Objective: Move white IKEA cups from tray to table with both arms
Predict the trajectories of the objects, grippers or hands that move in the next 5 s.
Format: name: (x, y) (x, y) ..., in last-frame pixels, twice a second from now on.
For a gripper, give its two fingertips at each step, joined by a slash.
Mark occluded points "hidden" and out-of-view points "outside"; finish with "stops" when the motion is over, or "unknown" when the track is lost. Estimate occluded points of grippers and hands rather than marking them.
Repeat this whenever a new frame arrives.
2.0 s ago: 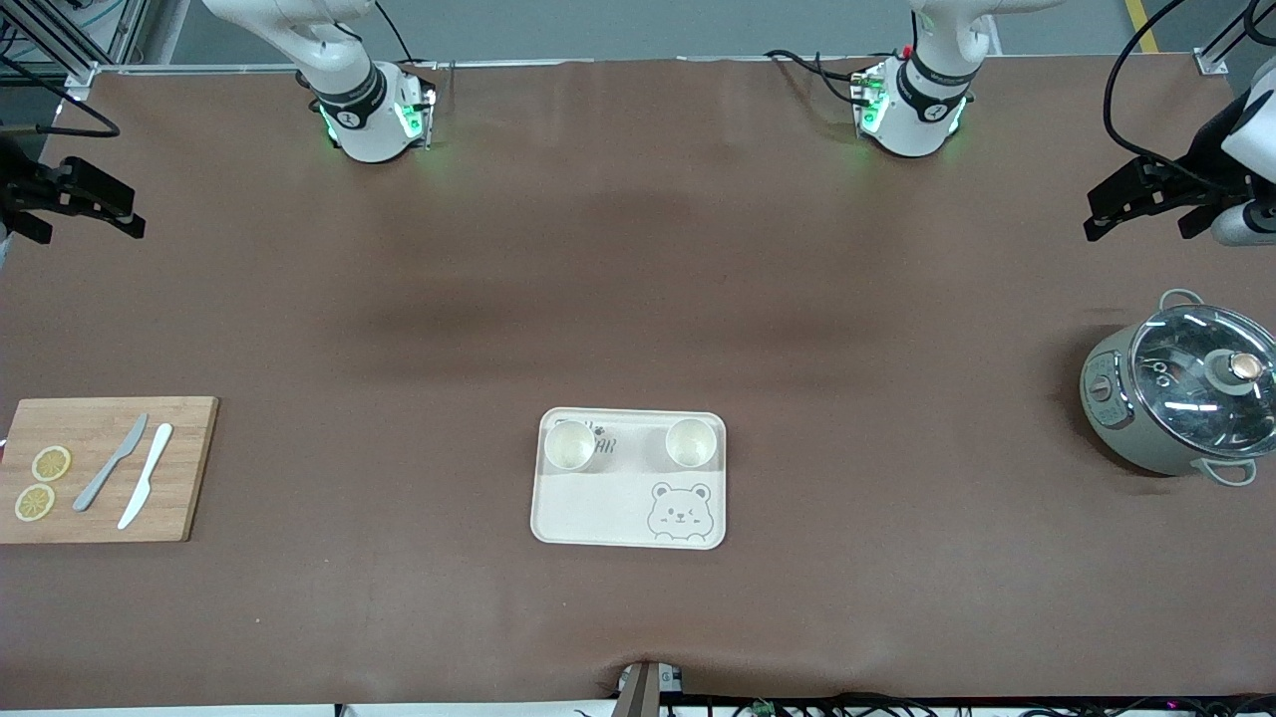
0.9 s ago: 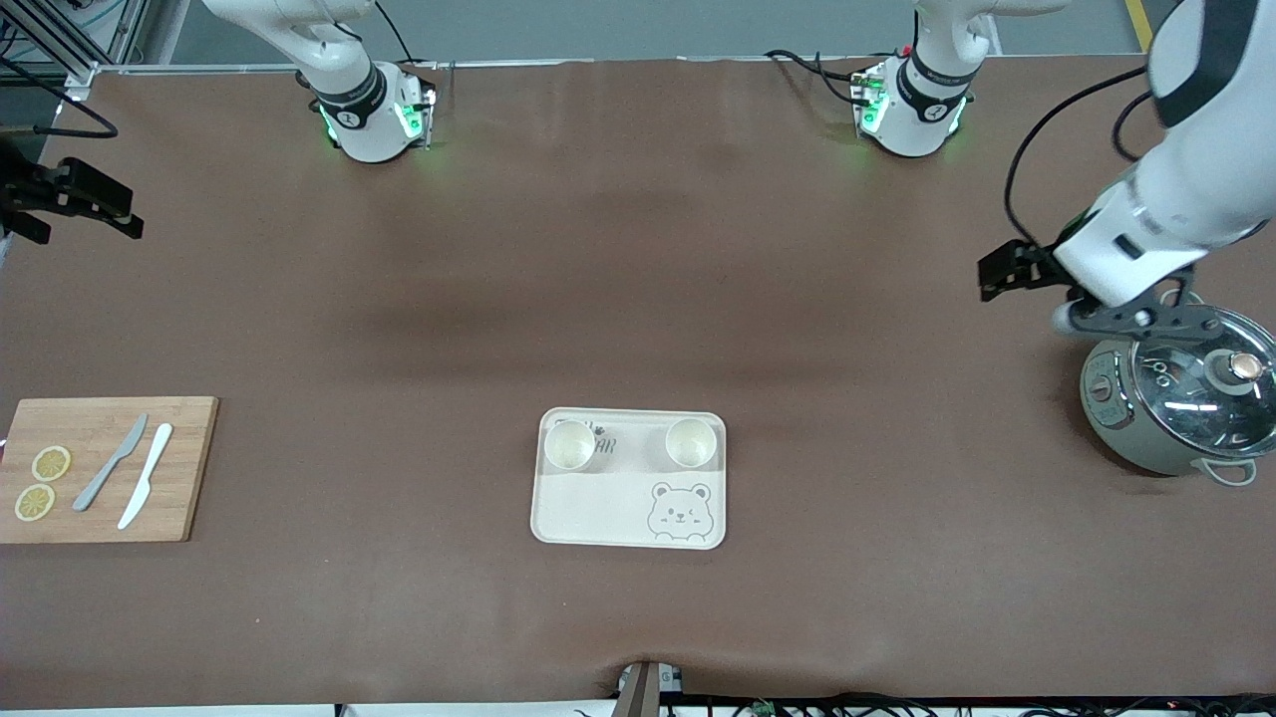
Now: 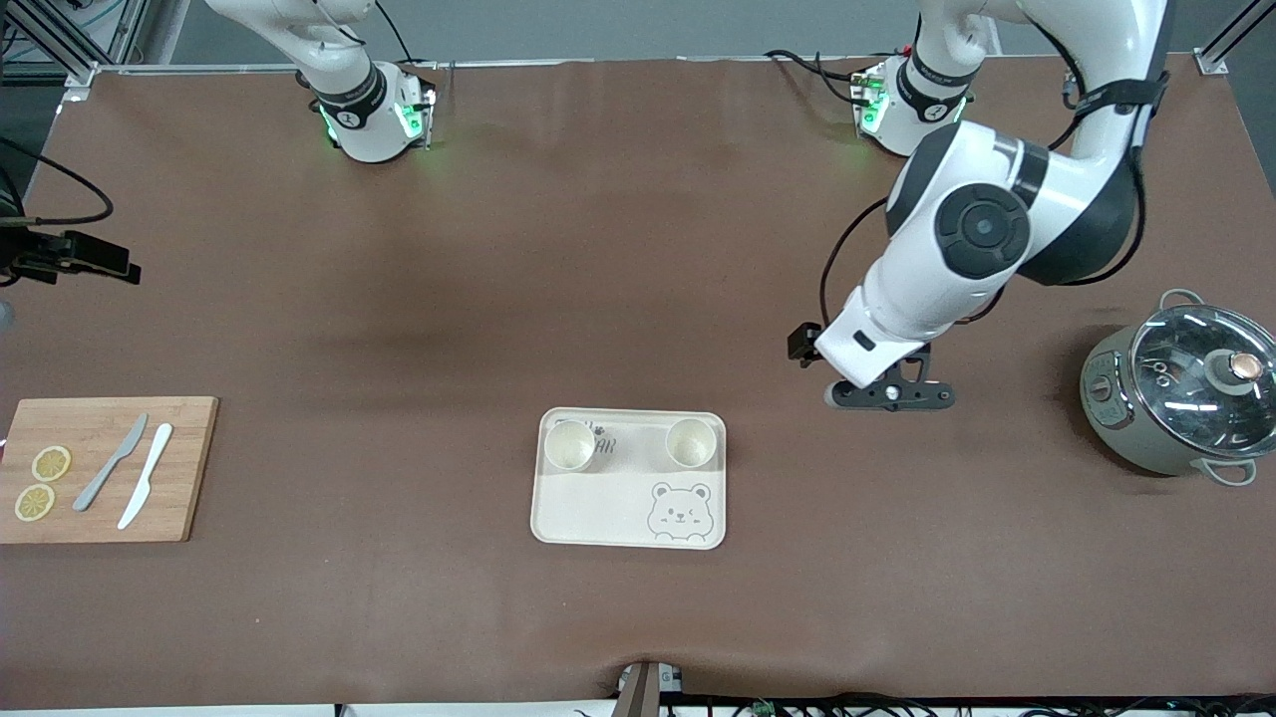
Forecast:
white cup: (570, 444) (570, 444) (570, 444) (570, 444) (570, 444) (570, 444) (570, 444) (570, 444) (570, 444) (542, 432) (498, 414)
white cup: (690, 442) (690, 442) (690, 442) (690, 442) (690, 442) (690, 442) (690, 442) (691, 446) (715, 450) (785, 437) (856, 425)
robot's left gripper: (805, 361)/(872, 363) (751, 376)/(816, 377) (710, 407)/(772, 404) (686, 434)/(743, 431) (690, 447)/(738, 447) (690, 444)/(723, 444) (702, 443)/(705, 443) (700, 452)/(702, 452) (730, 455)/(732, 455) (797, 446)/(799, 446) (876, 429)/(879, 429)
robot's right gripper: (59, 276)/(136, 276) (118, 322)/(187, 321) (200, 358)/(261, 362) (254, 379)/(312, 392) (326, 375)/(378, 400) (402, 389)/(446, 424) (478, 401)/(520, 437) (525, 412)/(556, 435) (553, 422)/(572, 436) (561, 433)/(562, 434) (478, 404)/(480, 405)

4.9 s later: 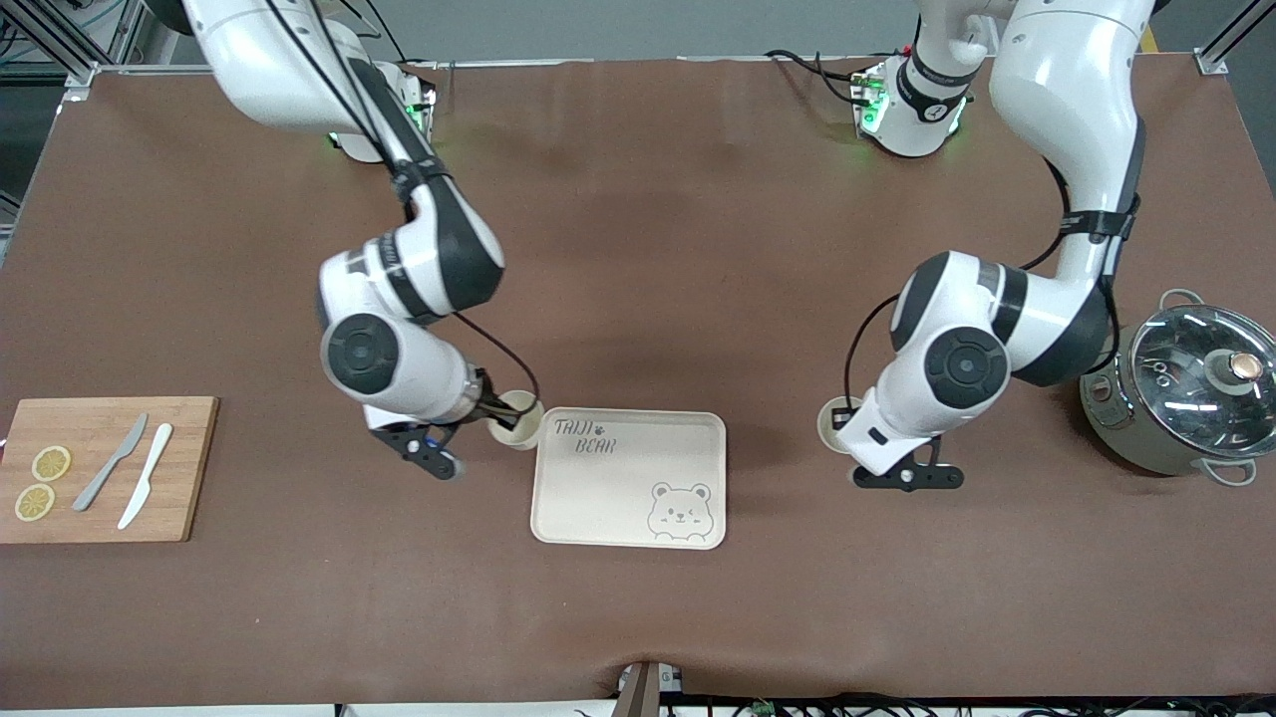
white cup: (516, 420) (416, 383) (339, 364) (304, 360) stops
white cup: (845, 424) (903, 427) (932, 425) (934, 421) stops
robot's left gripper: (863, 430)/(865, 430) (926, 428)/(928, 428) (955, 431)/(957, 431) (944, 424)/(946, 424) (927, 423)/(954, 427) (929, 417)/(991, 426) (966, 386)/(1039, 393) (1013, 337)/(1097, 341) (1034, 303)/(1122, 306) (1034, 264)/(1119, 267) (1051, 242)/(1135, 243)
robot's right gripper: (501, 407)/(503, 408) (377, 376)/(379, 376) (320, 357)/(321, 358) (270, 356)/(272, 356) (274, 356)/(276, 356) (233, 360)/(271, 356) (105, 393)/(178, 381) (75, 293)/(155, 294) (92, 206)/(173, 207) (69, 225)/(152, 220) (65, 232)/(149, 227)

